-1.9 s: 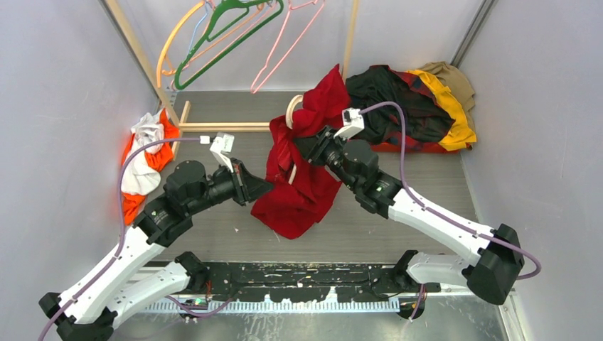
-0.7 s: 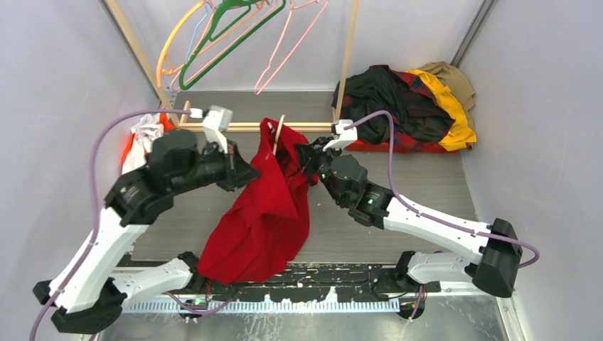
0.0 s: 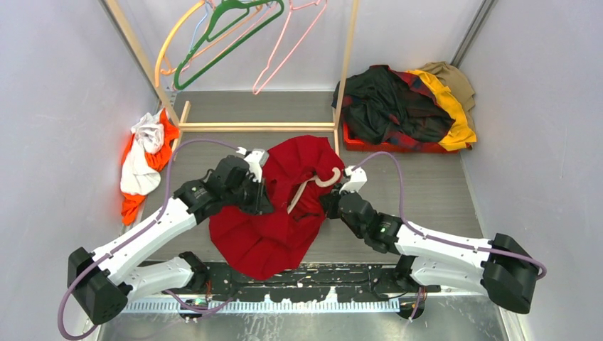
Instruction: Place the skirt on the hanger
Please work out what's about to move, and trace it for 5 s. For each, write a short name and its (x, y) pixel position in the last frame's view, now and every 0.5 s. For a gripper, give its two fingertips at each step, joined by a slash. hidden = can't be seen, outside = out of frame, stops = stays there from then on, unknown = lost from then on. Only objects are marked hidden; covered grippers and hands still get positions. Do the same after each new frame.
wooden hanger: (306, 187) (309, 184) (311, 187) (310, 189) (308, 186) (311, 180) (311, 174) (303, 170) stops
robot's left gripper: (272, 208)/(272, 208) (279, 204)/(279, 204) (279, 203)/(279, 203) (279, 204)/(279, 204) (280, 203)/(280, 203) (282, 200)/(282, 200) (282, 193)/(282, 193) (282, 192)/(283, 192) (271, 213)/(279, 213) (259, 227)/(272, 228) (253, 218)/(274, 220)
robot's right gripper: (321, 197)/(322, 197) (315, 201)/(324, 201) (322, 198)/(332, 199) (341, 194)/(349, 198) (335, 190)/(340, 193) (336, 174)/(338, 176) (341, 157)/(343, 158) (320, 158)/(322, 159) (323, 157)/(325, 158) stops

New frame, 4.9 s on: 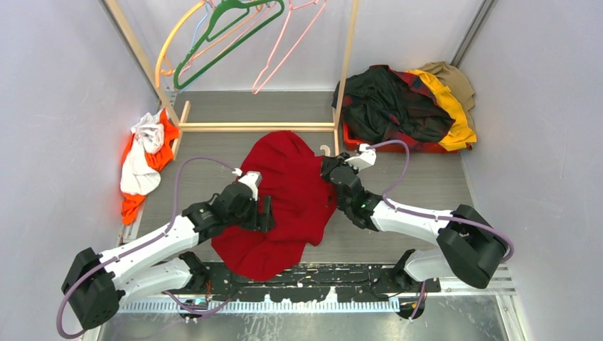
red skirt: (275, 205) (276, 205) (279, 203) (282, 198) (287, 199) (285, 202) (279, 208) (277, 209) stops
wooden hanger: (301, 173) (302, 173) (304, 171) (309, 161) (306, 162) (303, 166) (298, 173) (294, 176) stops
robot's left gripper: (254, 219)/(274, 222) (263, 213)/(263, 213) (266, 203)/(266, 203) (269, 208)/(270, 208) (292, 207)/(292, 207) (297, 204)/(301, 204) (290, 179)/(297, 180) (284, 168)/(290, 171) (296, 170)/(301, 174) (297, 174)/(301, 179) (297, 178)/(301, 184)
robot's right gripper: (327, 157)/(328, 158) (328, 158)/(330, 159) (331, 154)/(333, 156) (336, 136)/(337, 138) (331, 136)/(332, 137) (326, 148)/(327, 149) (319, 159)/(320, 160) (314, 163)/(315, 163) (311, 163)/(312, 164) (308, 165)/(309, 166) (304, 165)/(305, 166)

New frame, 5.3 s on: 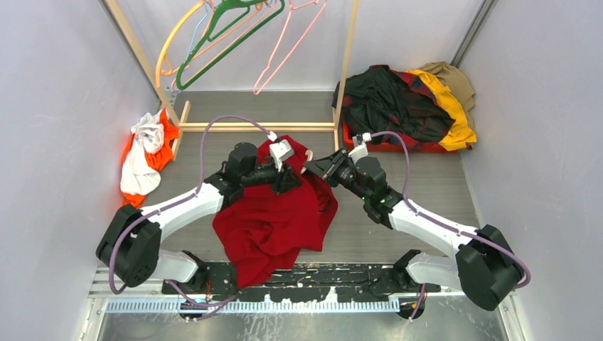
red skirt: (275, 210) (275, 210) (276, 210) (274, 211) (271, 217) (270, 222) stops
wooden hanger: (291, 179) (291, 177) (292, 178) (290, 181) (288, 189) (287, 196) (286, 196) (287, 189) (289, 178) stops
robot's left gripper: (299, 177)/(302, 183) (305, 181)/(305, 182) (303, 176)/(306, 179) (287, 181)/(299, 189) (285, 173)/(302, 194) (299, 185)/(306, 206) (308, 194)/(308, 196) (306, 179)/(307, 181) (303, 161)/(304, 163) stops
robot's right gripper: (304, 165)/(305, 166) (303, 162)/(304, 163) (306, 162)/(307, 163) (303, 167)/(304, 168) (301, 177)/(302, 178) (299, 184)/(299, 185) (298, 181)/(298, 181) (306, 172)/(311, 174) (295, 225)/(304, 219) (281, 232)/(296, 212) (275, 236)/(287, 212)

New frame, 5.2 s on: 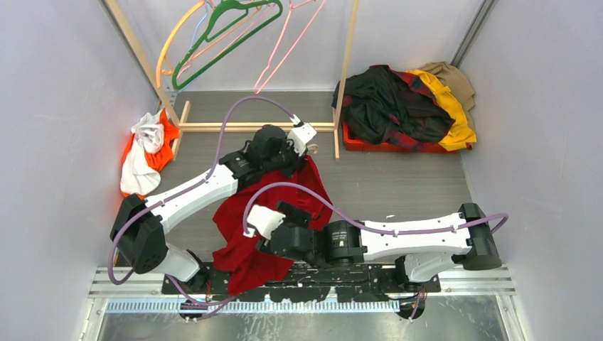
red skirt: (269, 222) (269, 222) (271, 223) (278, 226) (292, 226) (298, 216) (297, 216) (294, 220) (290, 224) (285, 225) (279, 226)
wooden hanger: (290, 173) (290, 173) (291, 174) (293, 175) (289, 171) (276, 165) (275, 164) (278, 165) stops
robot's left gripper: (302, 161)/(304, 163) (304, 162)/(305, 164) (305, 162)/(307, 164) (307, 160)/(309, 162) (303, 157)/(305, 159) (290, 152)/(292, 154) stops
robot's right gripper: (275, 234)/(287, 210) (275, 231)/(287, 208) (281, 221)/(281, 220) (288, 217)/(288, 216) (315, 206)/(316, 206) (323, 197)/(324, 196) (303, 212)/(307, 209) (309, 201)/(324, 192) (326, 191)/(349, 181) (341, 191)/(369, 182) (331, 177)/(357, 167)

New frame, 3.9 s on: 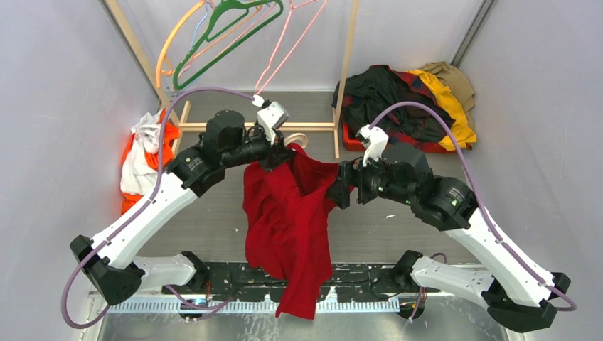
red skirt: (291, 224) (285, 225) (280, 226) (277, 226) (279, 223) (281, 220) (289, 218) (299, 216) (311, 212) (328, 193) (331, 155)
wooden hanger: (280, 166) (280, 167) (281, 167) (280, 169) (279, 174) (277, 178) (279, 175) (281, 172) (292, 166) (315, 144) (322, 101)
robot's left gripper: (293, 151)/(294, 154) (289, 152)/(291, 154) (291, 153)/(293, 155) (292, 156)/(294, 159) (301, 166)/(302, 169) (308, 166)/(308, 169) (307, 163)/(307, 166) (312, 155)/(312, 158) (312, 150)/(313, 156) (286, 130)/(290, 138) (286, 140)/(291, 147)
robot's right gripper: (326, 191)/(349, 181) (342, 191)/(369, 182) (331, 177)/(356, 167) (314, 170)/(338, 161) (327, 160)/(352, 150) (325, 191)/(341, 169) (316, 196)/(328, 175) (316, 196)/(317, 194) (327, 195)/(328, 192) (345, 185)/(347, 183) (345, 137)/(349, 135)

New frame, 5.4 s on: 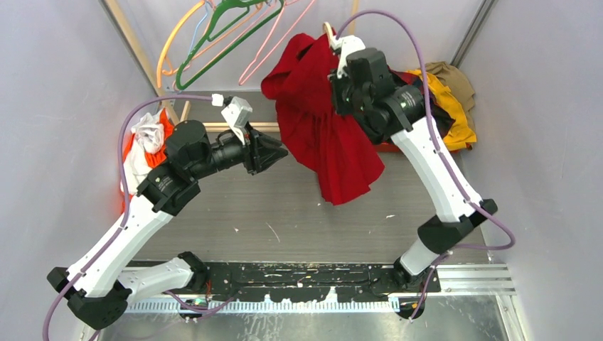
red skirt: (321, 115) (332, 78) (316, 75) (307, 64) (297, 56) (289, 50) (280, 46) (273, 40) (274, 37) (275, 32) (276, 32)
wooden hanger: (313, 60) (330, 24) (316, 26) (308, 13) (298, 6) (293, 4) hidden hidden hidden hidden hidden
pink wire hanger: (278, 35) (297, 42) (296, 42) (289, 41) (286, 40) (275, 41) (259, 41) (247, 39) (243, 39) (246, 39) (250, 39)
orange curved hanger: (198, 36) (198, 36) (198, 36) (198, 37) (201, 39) (206, 41) (211, 41) (214, 40) (212, 40) (208, 39) (201, 39)
robot's left gripper: (282, 144)/(287, 150) (282, 146)/(287, 152) (282, 148)/(287, 154) (283, 147)/(287, 152) (284, 148)/(288, 153) (286, 145)/(290, 150) (288, 148)/(292, 153) (289, 150)/(292, 155) (292, 153)/(294, 157) (295, 152)/(298, 155) (297, 153)/(299, 156)
robot's right gripper: (334, 99)/(337, 98) (336, 67)/(339, 67) (323, 64)/(326, 64) (315, 49)/(318, 49) (302, 44)/(304, 45) (295, 35)/(297, 37) (279, 21)/(280, 23) (274, 17)/(275, 19) (277, 8)/(278, 10) outside outside

